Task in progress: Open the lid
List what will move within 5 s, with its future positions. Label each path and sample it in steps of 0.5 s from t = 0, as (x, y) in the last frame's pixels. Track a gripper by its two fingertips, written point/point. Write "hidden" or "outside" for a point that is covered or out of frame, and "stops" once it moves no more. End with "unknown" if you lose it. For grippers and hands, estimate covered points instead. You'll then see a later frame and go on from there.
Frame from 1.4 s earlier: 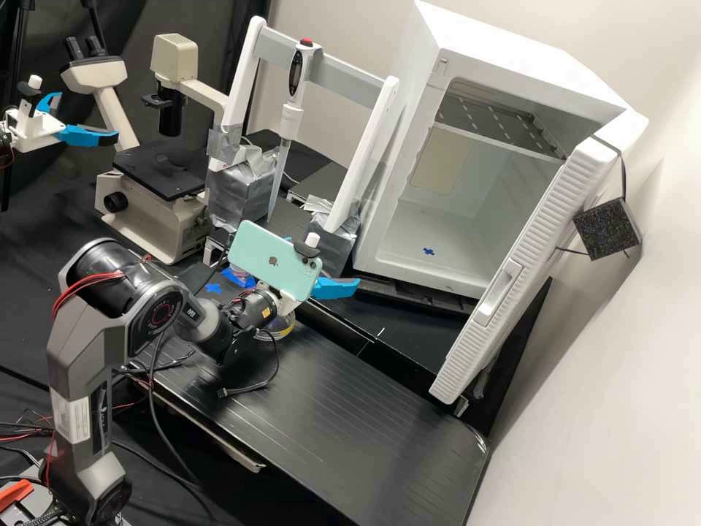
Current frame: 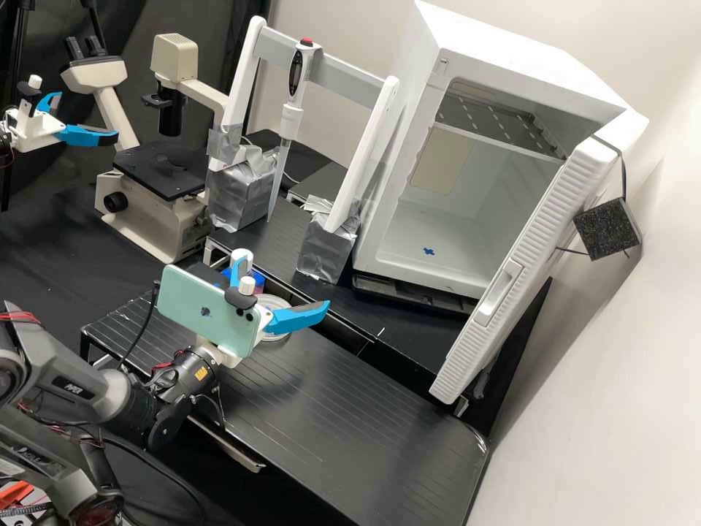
clear petri dish lid with blue mark: (269, 313) (269, 313) (269, 313) (269, 313) (269, 313) (269, 312) (275, 305) (301, 316) (337, 356) (337, 364) (337, 368)
robot's right gripper: (322, 304)/(264, 270) (311, 315)/(253, 285) (314, 325)/(255, 296) (304, 320)/(267, 302) (302, 320)/(265, 302) (302, 318)/(265, 300) (304, 314)/(266, 295) (337, 337)/(303, 308) (370, 383)/(342, 347) (373, 395)/(326, 343) (372, 389)/(325, 337)

